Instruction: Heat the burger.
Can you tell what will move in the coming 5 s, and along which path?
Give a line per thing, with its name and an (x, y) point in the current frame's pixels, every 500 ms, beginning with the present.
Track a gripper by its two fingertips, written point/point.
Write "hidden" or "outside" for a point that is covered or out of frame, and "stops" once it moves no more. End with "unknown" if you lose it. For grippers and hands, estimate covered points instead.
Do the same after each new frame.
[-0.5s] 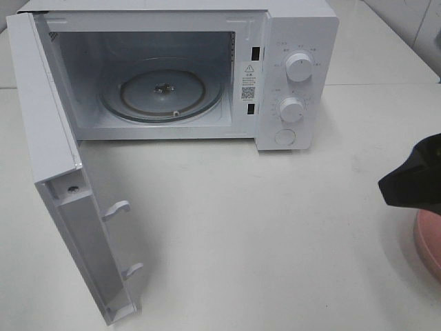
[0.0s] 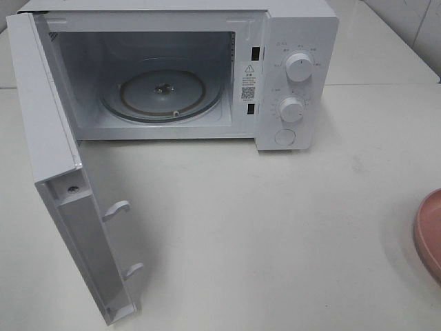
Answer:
white microwave door: (68, 164) (68, 164) (68, 164) (68, 164) (68, 164) (68, 164) (68, 164) (68, 164) (76, 159) (98, 148) (128, 130)

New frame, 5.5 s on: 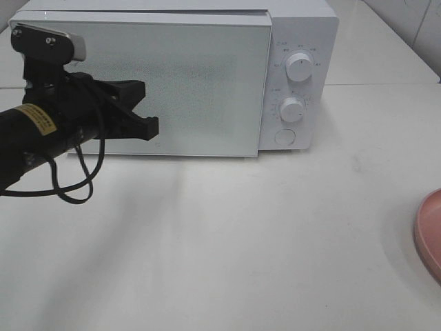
left gripper: (144, 89)/(157, 126) (187, 68)/(204, 101) (224, 54)/(245, 85) (241, 53)/(262, 84) (245, 76)/(260, 101) (233, 157)/(236, 186) (119, 145)/(125, 193) outside outside outside outside

